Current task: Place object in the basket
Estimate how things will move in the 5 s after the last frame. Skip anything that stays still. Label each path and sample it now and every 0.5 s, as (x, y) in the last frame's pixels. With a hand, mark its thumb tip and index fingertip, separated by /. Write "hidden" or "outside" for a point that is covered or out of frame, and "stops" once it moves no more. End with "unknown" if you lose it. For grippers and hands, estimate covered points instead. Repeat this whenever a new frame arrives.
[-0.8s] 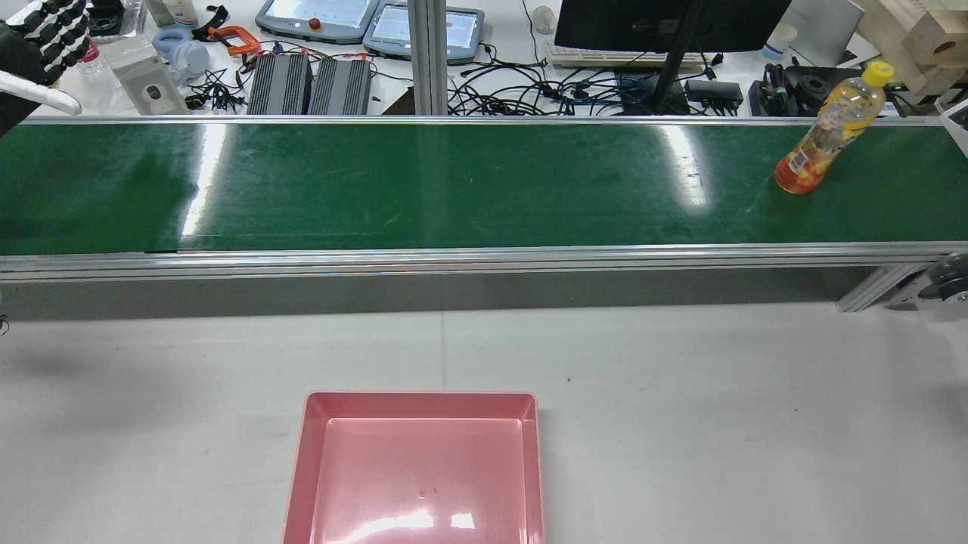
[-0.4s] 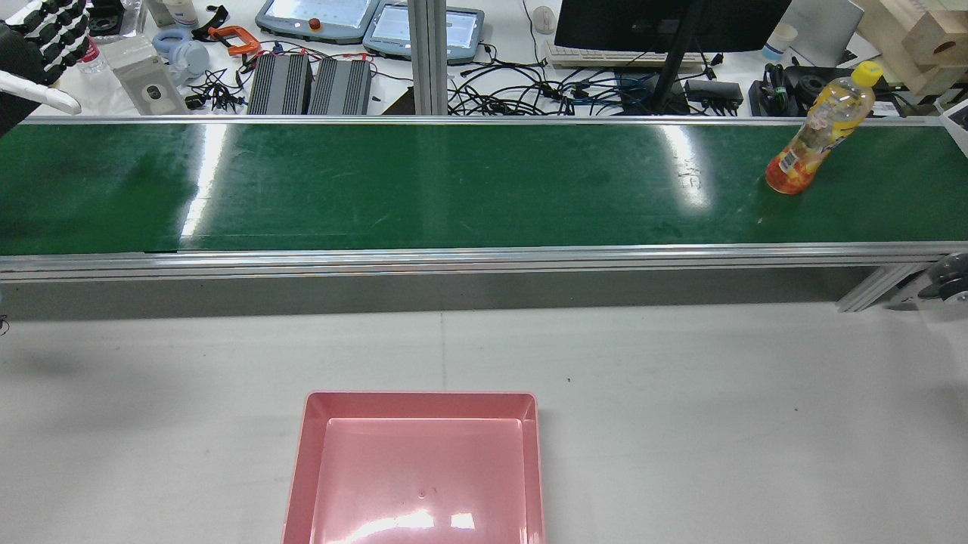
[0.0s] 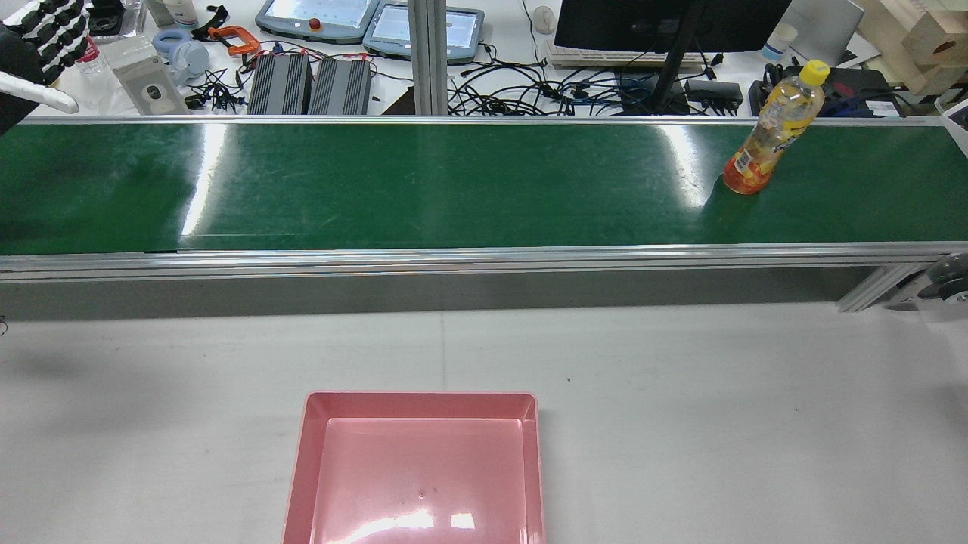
yellow-capped orange drink bottle: (774, 131) (736, 131) (691, 130) (643, 129) (600, 128) (559, 128) (517, 128) (462, 127) (426, 127) (365, 126) (315, 125)
white and black robot hand: (76, 109)/(79, 0) (76, 111)/(79, 0) (76, 111)/(80, 0) (103, 121)/(97, 6) (128, 128)/(113, 9) (141, 127)/(122, 3) (182, 123)/(168, 4) (210, 119)/(202, 12) (215, 114)/(203, 8) (232, 129)/(220, 14) (242, 136)/(235, 21)

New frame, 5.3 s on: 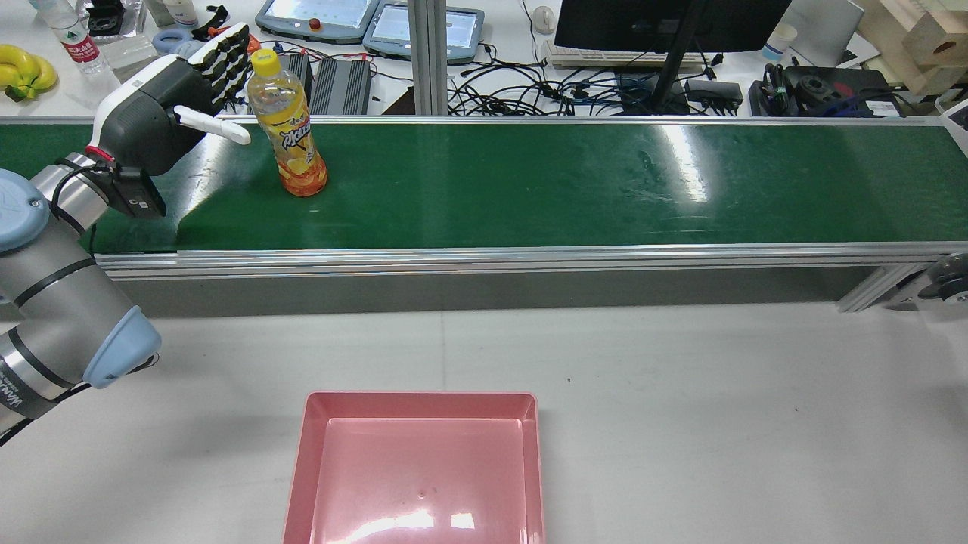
yellow-capped orange drink bottle: (287, 125) (250, 124) (212, 122) (157, 122) (165, 131) (228, 211) (290, 291) (342, 363) (364, 401) (393, 411) (439, 417)
white and black robot hand: (247, 139)/(244, 26) (239, 147)/(243, 34) (230, 152)/(238, 45) (192, 128)/(186, 90) (203, 134)/(198, 98) (267, 223)/(267, 178) (332, 312)/(337, 259) (383, 392)/(392, 328) (383, 468)/(415, 372) (374, 501)/(426, 364) (382, 500)/(442, 327)

